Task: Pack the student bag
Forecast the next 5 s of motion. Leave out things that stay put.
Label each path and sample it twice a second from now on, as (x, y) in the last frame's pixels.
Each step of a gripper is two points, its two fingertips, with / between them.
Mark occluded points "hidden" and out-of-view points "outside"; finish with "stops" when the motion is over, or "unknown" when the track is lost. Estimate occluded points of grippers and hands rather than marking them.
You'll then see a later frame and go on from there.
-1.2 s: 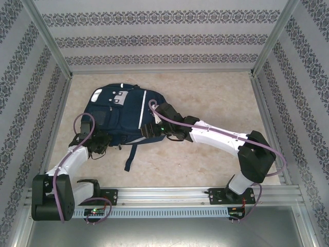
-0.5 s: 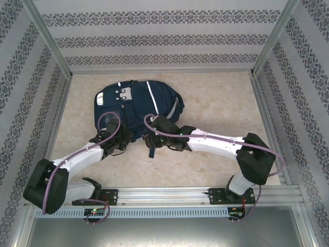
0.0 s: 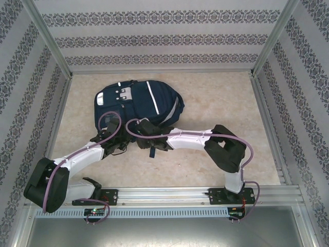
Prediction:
navy blue backpack: (137, 109) (137, 109) (135, 110) (127, 112) (125, 110) (126, 109) (126, 109) (126, 110) (120, 112) stops
robot's left gripper: (131, 136)/(131, 135) (130, 135)/(130, 135) (129, 133)/(129, 132) (110, 136)/(111, 135) (106, 133)/(106, 132) (110, 135)/(115, 127) (142, 137)/(146, 130) (149, 134)/(149, 133) (127, 135)/(127, 135) (113, 139)/(113, 139) (101, 137)/(104, 130)
robot's right gripper: (141, 140)/(147, 137) (142, 137)/(143, 137) (145, 134)/(146, 134) (162, 129)/(163, 129) (165, 128)/(166, 128) (161, 131)/(161, 131) (158, 133)/(159, 133) (157, 136)/(158, 135) (158, 128)/(158, 128) (159, 128)/(160, 128) (142, 142)/(143, 142)

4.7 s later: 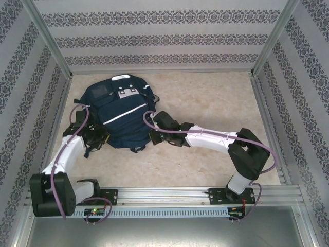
navy blue backpack: (120, 112) (123, 112) (126, 113) (128, 114) (127, 115) (129, 113) (132, 110) (135, 108) (138, 108) stops
robot's left gripper: (107, 137)/(107, 137) (104, 138)/(107, 130) (120, 146)/(122, 137) (124, 141)/(124, 141) (116, 141)/(116, 140) (116, 137)/(116, 136) (126, 135)/(126, 134) (153, 130)/(154, 130) (139, 125)/(155, 116) (80, 128)/(98, 120) (88, 120)/(105, 117)
robot's right gripper: (153, 134)/(153, 133) (136, 145)/(136, 145) (134, 147)/(134, 147) (135, 147)/(135, 147) (153, 132)/(154, 132) (158, 117)/(158, 117) (163, 111)/(167, 110) (185, 89)/(203, 91) (200, 108)/(218, 109) (211, 112)/(229, 113) (217, 111)/(235, 112)

